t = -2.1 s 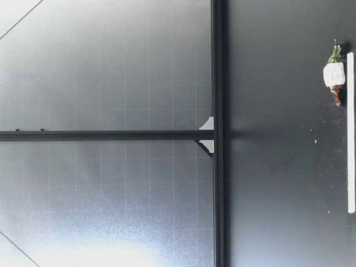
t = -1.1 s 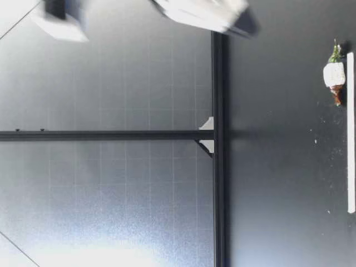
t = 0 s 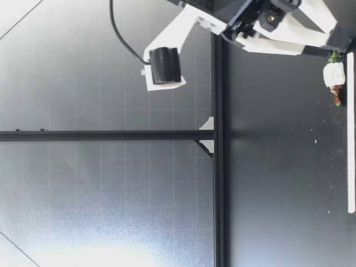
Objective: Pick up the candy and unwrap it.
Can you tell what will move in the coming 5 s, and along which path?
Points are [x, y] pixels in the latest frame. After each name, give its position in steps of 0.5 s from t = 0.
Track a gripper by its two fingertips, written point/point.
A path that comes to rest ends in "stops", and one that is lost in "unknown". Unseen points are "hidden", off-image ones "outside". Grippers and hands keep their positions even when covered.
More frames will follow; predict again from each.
green, white and brown candy wrapper: [335, 74] [315, 75] [266, 78] [164, 107] [131, 129] [140, 143] [135, 144] [118, 142] [108, 141] [100, 139] [97, 133]
robot's left gripper: outside outside outside [106, 226]/[106, 243] [112, 179]/[123, 189] [121, 166]/[134, 174] [127, 166]/[128, 167] [109, 174]/[109, 174] [106, 165]/[106, 165] [101, 179]/[101, 179] [99, 174]/[99, 174]
robot's right gripper: [338, 49]/[308, 56] [333, 51]/[327, 52] [247, 59]/[246, 60] [147, 83]/[146, 84] [140, 107]/[140, 107] [141, 119]/[140, 119] [138, 120]/[137, 120] [120, 99]/[120, 99] [106, 114]/[106, 113] [103, 93]/[103, 93] [104, 95]/[105, 95]

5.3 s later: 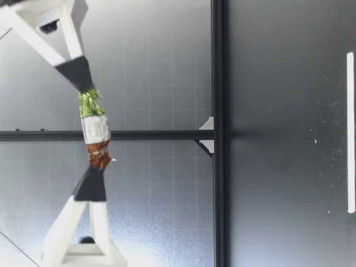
green, white and brown candy wrapper: [96, 129] [118, 127] [75, 125] [50, 129] [44, 127] [49, 150] [12, 151] [78, 131] [109, 123] [111, 121] [115, 125]
white candy: hidden hidden hidden hidden hidden hidden hidden hidden [277, 136] [267, 151] [265, 150]
robot's left gripper: [98, 171]/[98, 171] [102, 166]/[102, 166] [48, 161]/[48, 161] [29, 166]/[29, 166] [19, 162]/[19, 162] [8, 163]/[8, 163] outside [75, 155]/[75, 155] [108, 153]/[108, 153] [108, 153]/[108, 153] [117, 157]/[117, 157]
robot's right gripper: [81, 83]/[84, 84] [29, 83]/[61, 82] [42, 111]/[87, 109] [2, 119]/[52, 122] [10, 125]/[63, 132] [41, 135]/[54, 137] [59, 127]/[59, 127] [39, 91]/[40, 91] [40, 74]/[42, 75] [53, 57]/[59, 63] [50, 54]/[57, 62]

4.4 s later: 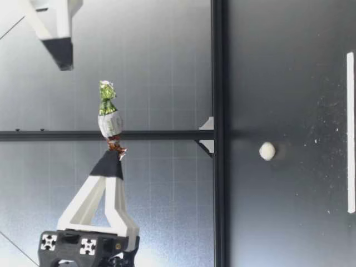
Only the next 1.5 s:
green, white and brown candy wrapper: [111, 121] [113, 122] [126, 135] [111, 144]
robot's left gripper: [108, 153]/[108, 153] [113, 154]/[113, 154] [123, 166]/[123, 166] [112, 176]/[112, 176]
robot's right gripper: [60, 62]/[64, 66] [48, 54]/[55, 62] [51, 52]/[59, 62] [48, 32]/[59, 46]

